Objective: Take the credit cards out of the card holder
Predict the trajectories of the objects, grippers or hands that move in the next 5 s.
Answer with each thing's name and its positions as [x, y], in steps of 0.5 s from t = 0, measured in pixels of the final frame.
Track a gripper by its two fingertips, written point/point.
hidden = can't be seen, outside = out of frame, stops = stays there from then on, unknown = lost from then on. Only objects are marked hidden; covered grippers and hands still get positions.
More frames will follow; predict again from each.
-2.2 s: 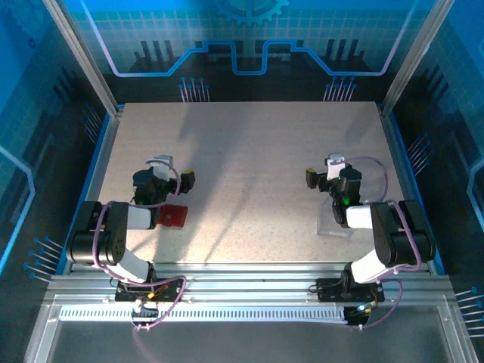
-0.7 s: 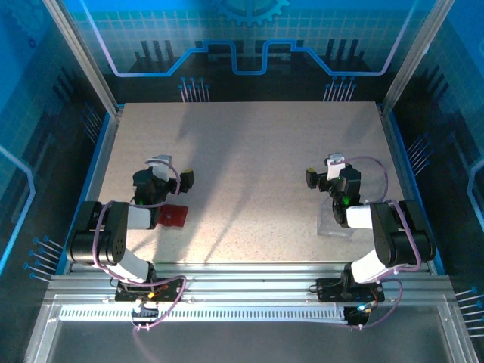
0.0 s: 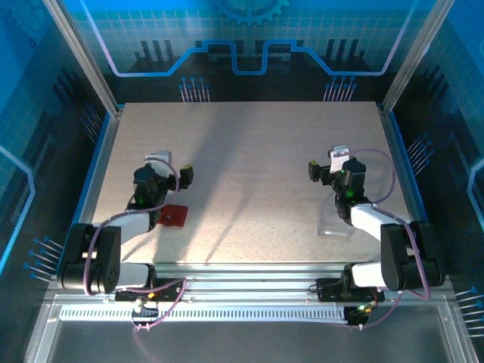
clear acrylic card stand: [336, 217] [336, 217] [336, 217] [335, 217] [334, 216] [329, 215] [316, 208] [297, 197] [270, 172] [254, 163] [254, 163]
robot's left gripper: [163, 163]/[188, 166] [148, 150]/[175, 147] [158, 147]/[184, 143] [163, 157]/[187, 152] [163, 155]/[186, 150] [163, 155]/[186, 149] [163, 155]/[185, 149] [163, 155]/[185, 149] [170, 154]/[190, 145] [172, 158]/[191, 148] [173, 160]/[192, 150]
robot's right gripper: [314, 162]/[341, 158] [326, 165]/[350, 169] [350, 188]/[363, 197] [348, 200]/[356, 205] [349, 200]/[353, 203] [344, 202]/[348, 205] [338, 202]/[340, 203] [317, 191]/[318, 191] [284, 158]/[285, 158] [264, 147]/[265, 147] [266, 149]/[266, 149]

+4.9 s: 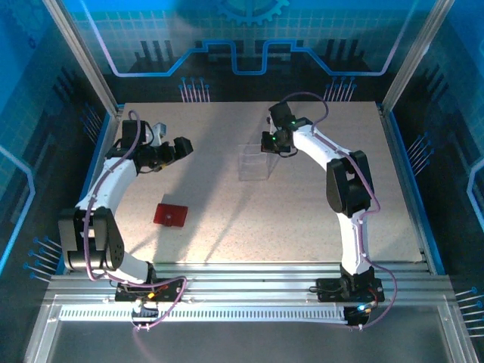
red card holder: [171, 215] [171, 215] [171, 215] [171, 215] [171, 215] [172, 215] [174, 215] [174, 215] [174, 215] [179, 220] [185, 223]
robot's left gripper: [173, 159]/[191, 149] [173, 162]/[192, 151] [172, 164]/[191, 154] [165, 175]/[186, 164] [155, 204]/[178, 191] [157, 214]/[180, 201] [172, 219]/[194, 206] [170, 201]/[194, 192] [169, 197]/[192, 190] [168, 210]/[192, 201] [175, 224]/[201, 216]
robot's right gripper: [265, 149]/[266, 149] [267, 152]/[267, 152] [268, 152]/[269, 152] [264, 145]/[274, 147] [267, 143]/[278, 144] [267, 152]/[279, 153] [267, 153]/[279, 154] [268, 154]/[280, 156] [272, 151]/[284, 154] [270, 153]/[283, 155] [269, 159]/[281, 161]

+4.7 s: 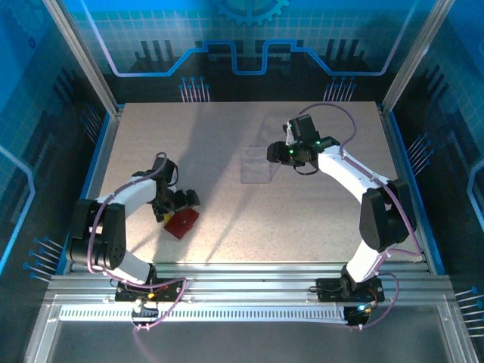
red card holder: [181, 222] [188, 224] [190, 223] [203, 220] [216, 217] [222, 216] stops
robot's left gripper: [171, 217]/[195, 207] [175, 227]/[200, 220] [178, 228]/[200, 224] [199, 215]/[222, 213] [232, 213]/[254, 214] [212, 208]/[236, 205] [197, 213]/[214, 206] [203, 219]/[210, 214] [209, 209]/[212, 205] [209, 205]/[210, 203] [201, 202]/[202, 200]
robot's right gripper: [270, 156]/[282, 158] [268, 160]/[281, 162] [268, 158]/[281, 160] [271, 160]/[283, 162] [278, 163]/[291, 166] [271, 169]/[283, 171] [239, 193]/[252, 192] [229, 203]/[237, 201] [228, 215]/[229, 208] stops

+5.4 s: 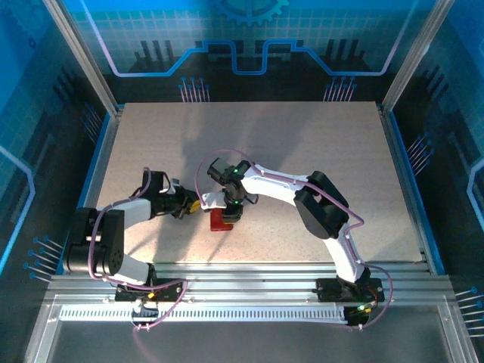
red card holder: [222, 216] [221, 216] [223, 218] [229, 220] stops
robot's left gripper: [201, 203]/[202, 201] [201, 205]/[202, 202] [201, 203]/[202, 201] [212, 203]/[213, 201] [229, 213]/[229, 212] [229, 215]/[229, 214] [225, 203]/[226, 201] [207, 189]/[208, 187] [210, 192]/[210, 190] [210, 191]/[211, 189] [213, 186]/[214, 183]
robot's right gripper: [228, 220]/[226, 210] [226, 217]/[226, 213] [228, 216]/[228, 215] [236, 218]/[236, 217] [235, 216]/[235, 216] [236, 216]/[238, 211] [245, 205]/[255, 200] [231, 210]/[249, 207] [231, 218]/[248, 214] [240, 217]/[252, 215] [250, 216]/[254, 216]

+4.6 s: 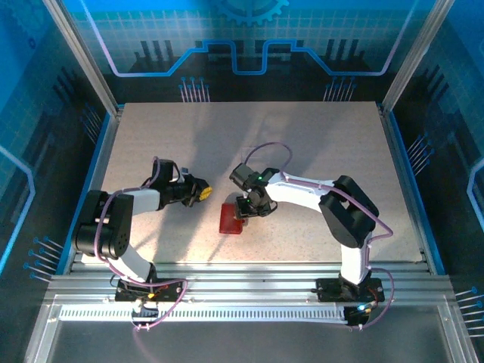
red card holder: [231, 219] [232, 219] [250, 213] [258, 209] [248, 208] [238, 208] [240, 208] [244, 208] [247, 209] stops
robot's left gripper: [210, 191]/[211, 188] [215, 183]/[216, 181] [237, 174]/[239, 171] [239, 172]/[241, 170] [227, 180]/[229, 177] [230, 182]/[232, 180] [246, 194]/[248, 192] [256, 201]/[258, 199] [257, 202]/[259, 200] [258, 202]/[259, 200] [254, 199]/[257, 195]
robot's right gripper: [242, 216]/[254, 214] [252, 216]/[254, 216] [272, 202]/[273, 202] [270, 196]/[270, 196] [252, 196]/[252, 196] [248, 193]/[249, 193] [264, 195]/[265, 195] [275, 201]/[276, 201] [276, 202]/[282, 204] [263, 195]/[270, 197] [253, 210]/[260, 212]

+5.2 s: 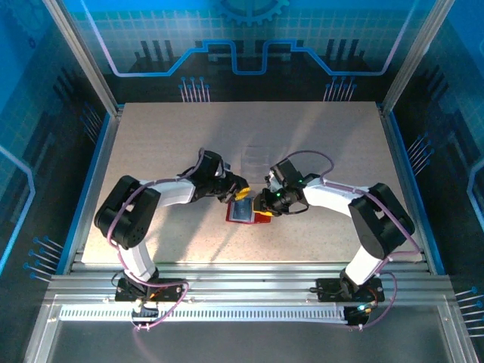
red card holder: [249, 210] [250, 211] [256, 209] stops
robot's left gripper: [247, 193]/[250, 190] [239, 205]/[242, 201] [240, 203]/[244, 199] [248, 198]/[252, 194] [251, 196]/[255, 193] [248, 203]/[251, 200] [249, 206]/[252, 204] [251, 205]/[253, 203] [248, 209]/[250, 207] stops
robot's right gripper: [255, 210]/[261, 212] [260, 210]/[266, 212] [266, 208]/[272, 210] [269, 208]/[274, 210] [262, 202]/[267, 204] [258, 200]/[262, 202] [259, 202]/[263, 203] [258, 200]/[261, 202] [258, 204]/[262, 206] stops

